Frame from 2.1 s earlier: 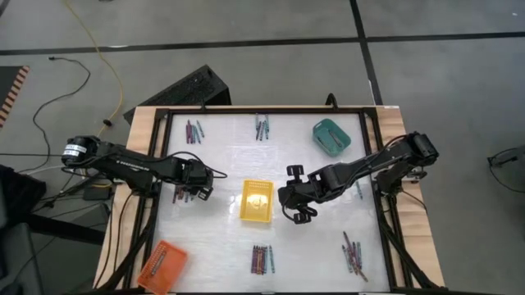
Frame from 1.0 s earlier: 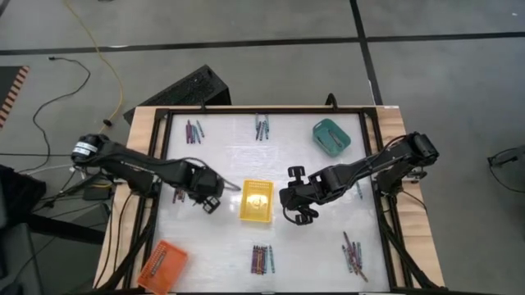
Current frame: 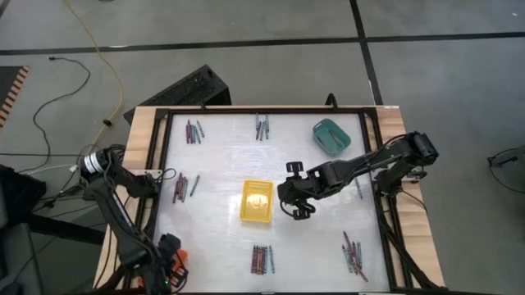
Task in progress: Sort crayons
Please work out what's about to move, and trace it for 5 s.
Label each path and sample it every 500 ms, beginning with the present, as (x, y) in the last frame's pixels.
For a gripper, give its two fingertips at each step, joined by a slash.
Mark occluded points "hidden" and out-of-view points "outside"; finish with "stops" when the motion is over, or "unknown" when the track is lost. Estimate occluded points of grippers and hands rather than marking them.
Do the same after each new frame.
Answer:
gray crayon: (194, 185) (194, 185) (194, 185) (194, 185) hidden hidden (194, 185) (195, 186) (196, 188) (194, 208) (175, 249)
left gripper: (161, 264)/(165, 266) (159, 263)/(167, 266) (162, 256)/(169, 260) (176, 230)/(184, 234) (190, 198)/(199, 201) (192, 186)/(200, 188) (191, 184)/(199, 186) (192, 184)/(199, 186) (194, 185)/(199, 187) (192, 206)/(197, 208) (173, 247)/(177, 249)

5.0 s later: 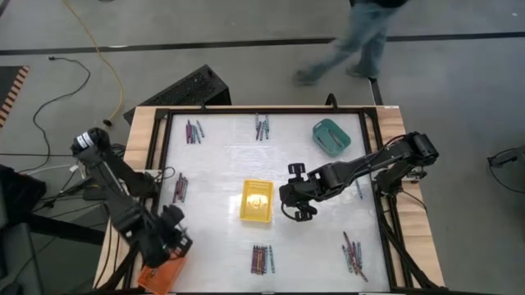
gray crayon: (175, 249) hidden hidden hidden hidden hidden hidden (171, 268) stops
left gripper: (173, 247)/(177, 249) (168, 262)/(172, 264) (167, 267)/(171, 269) (167, 267)/(172, 270) (167, 267)/(173, 270) (167, 264)/(174, 268) (171, 250)/(178, 255) (193, 226)/(200, 232) (211, 213)/(216, 219) (220, 206)/(224, 213) (230, 199)/(232, 207)
right gripper: (294, 197)/(293, 189) (294, 197)/(292, 189) (293, 196)/(291, 187) (293, 195)/(291, 187) (293, 196)/(291, 187) (293, 196)/(291, 188) (294, 198)/(292, 190) (299, 197)/(298, 188) (312, 204)/(312, 196) (330, 230)/(332, 223) (348, 256)/(352, 250)

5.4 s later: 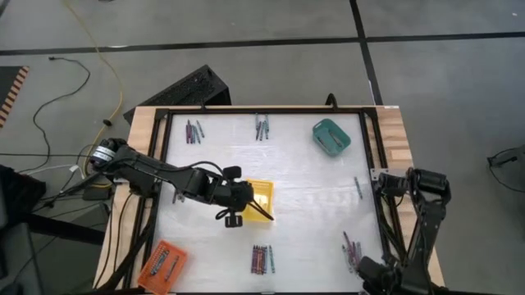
orange crayon: (359, 271) (359, 271) (359, 271) hidden hidden hidden hidden hidden hidden hidden (332, 136)
left gripper: (237, 194)/(238, 202) (237, 195)/(237, 204) (236, 197)/(237, 205) (236, 197)/(237, 205) (236, 197)/(237, 205) (236, 198)/(237, 206) (236, 200)/(236, 208) (234, 205)/(235, 213) stops
right gripper: (362, 277)/(368, 271) (360, 277)/(367, 271) (358, 276)/(366, 271) (358, 275)/(364, 270) (358, 273)/(363, 270) (358, 273)/(363, 270) (345, 267)/(348, 264) (313, 230)/(315, 226) (302, 180)/(304, 177) (316, 158)/(319, 155) (330, 136)/(334, 134)

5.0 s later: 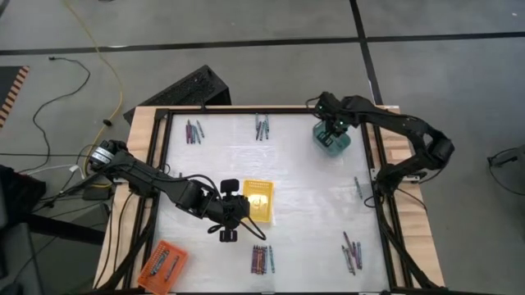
right gripper: (330, 136)/(334, 134) (330, 138)/(337, 134) (332, 139)/(340, 135) (338, 161)/(345, 157) (345, 203)/(352, 200) (350, 246)/(358, 243) (349, 260)/(357, 257) stops

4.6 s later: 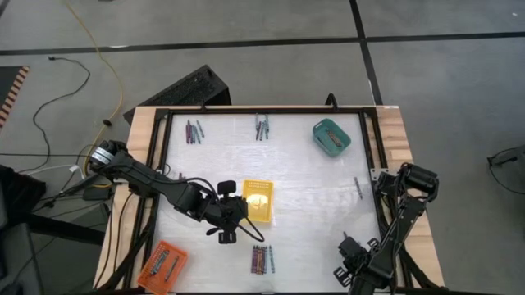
left gripper: (231, 208)/(232, 216) (231, 208)/(232, 216) (231, 209)/(232, 217) (231, 210)/(231, 218) (231, 210)/(231, 218) (230, 210)/(231, 219) (228, 213)/(229, 221) (227, 215)/(227, 223) stops
right gripper: (347, 261)/(354, 258) (347, 262)/(354, 259) (344, 264)/(354, 259) (342, 265)/(354, 260) (347, 261)/(352, 259) (340, 243)/(345, 241) (322, 198)/(326, 196) (304, 153)/(308, 150) (320, 135)/(324, 133) (327, 137)/(332, 135) (326, 139)/(333, 135)

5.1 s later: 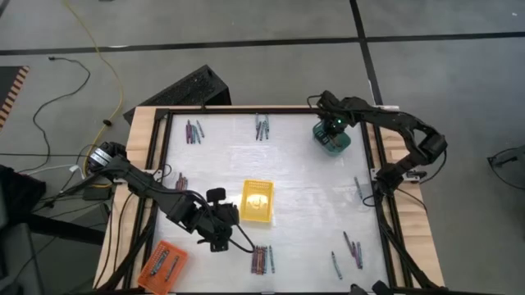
light blue crayon: (358, 188) (358, 188) (358, 188) hidden (358, 188) (358, 188) (358, 188) (357, 189) (355, 190) (345, 188) (322, 183)
left gripper: (223, 215)/(224, 223) (221, 215)/(222, 223) (223, 213)/(223, 221) (224, 214)/(225, 222) (226, 213)/(226, 221) (226, 214)/(226, 222) (226, 214)/(226, 222) (226, 214)/(226, 222) (226, 215)/(226, 223) (228, 215)/(229, 223) (235, 215)/(235, 223)
right gripper: (326, 139)/(334, 135) (327, 140)/(336, 137) (336, 174)/(343, 170) (347, 193)/(354, 189) (343, 182)/(351, 178) (345, 176)/(354, 174) (350, 178)/(359, 175) (350, 180)/(357, 178) (349, 182)/(355, 180) (340, 182)/(345, 180) (318, 177)/(323, 175)

